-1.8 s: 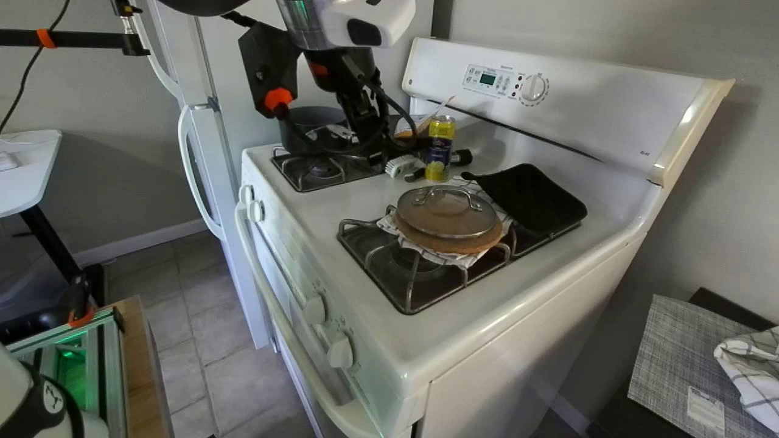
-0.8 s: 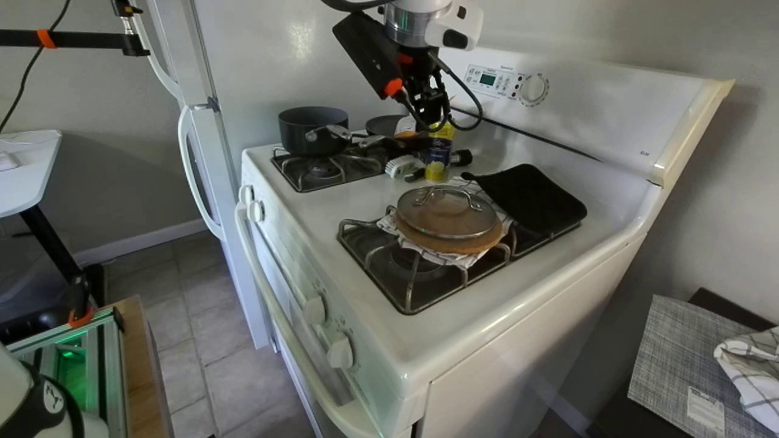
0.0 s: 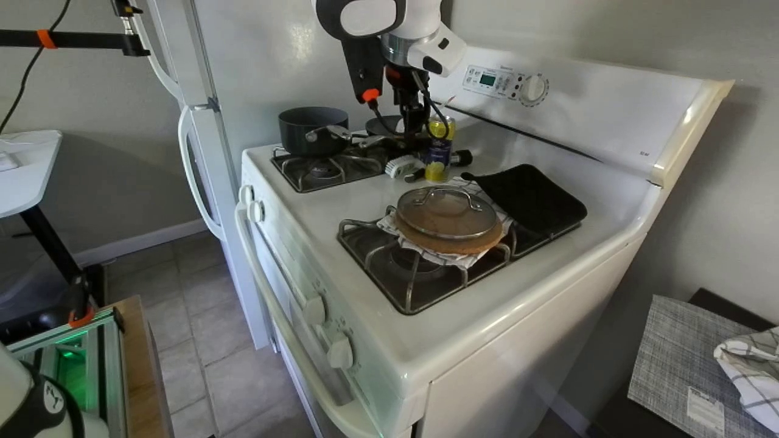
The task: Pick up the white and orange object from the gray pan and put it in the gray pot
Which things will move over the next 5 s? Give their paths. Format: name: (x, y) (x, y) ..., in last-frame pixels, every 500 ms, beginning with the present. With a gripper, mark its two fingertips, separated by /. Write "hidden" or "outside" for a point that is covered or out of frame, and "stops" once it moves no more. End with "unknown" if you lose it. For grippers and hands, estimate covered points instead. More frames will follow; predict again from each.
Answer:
white and orange pouch: (421, 123) (421, 123) (421, 123) (421, 123) (420, 123) (417, 117) (407, 86) (398, 56) (376, 51) (351, 52) (327, 53)
gripper: (409, 137)/(399, 106) (406, 137)/(397, 107) (411, 144)/(399, 114) (417, 147)/(405, 118) (417, 133)/(411, 121) (418, 124)/(418, 123) (414, 73)/(414, 73) (391, 39)/(391, 39) (387, 43)/(387, 43) (323, 14)/(322, 14) (321, 24)/(321, 23)

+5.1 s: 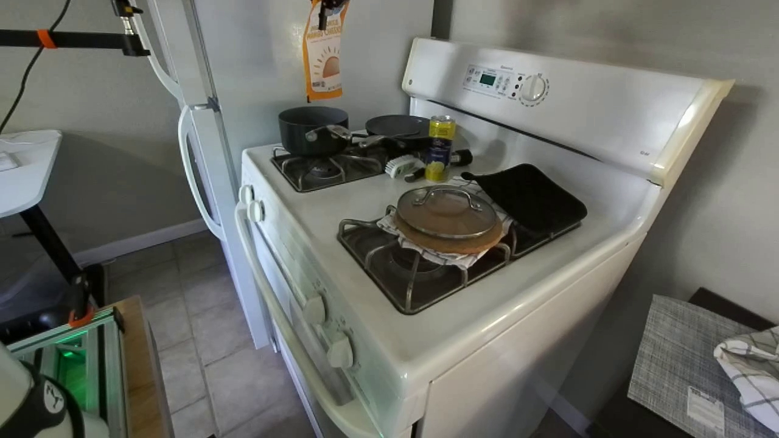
white and orange pouch: (324, 54) (316, 66) (304, 72) (301, 76) (304, 79) (319, 80) (322, 78) (313, 79) (306, 78) (312, 83) (313, 103)
gripper: (323, 30)/(323, 30) (320, 55)/(319, 55) (302, 53)/(302, 53) (302, 59)/(301, 59) (307, 66)/(307, 66) (319, 64)/(319, 64) (324, 62)/(324, 62) (315, 62)/(314, 62) (305, 63)/(305, 62) (313, 67)/(312, 67) (326, 67)/(305, 62)

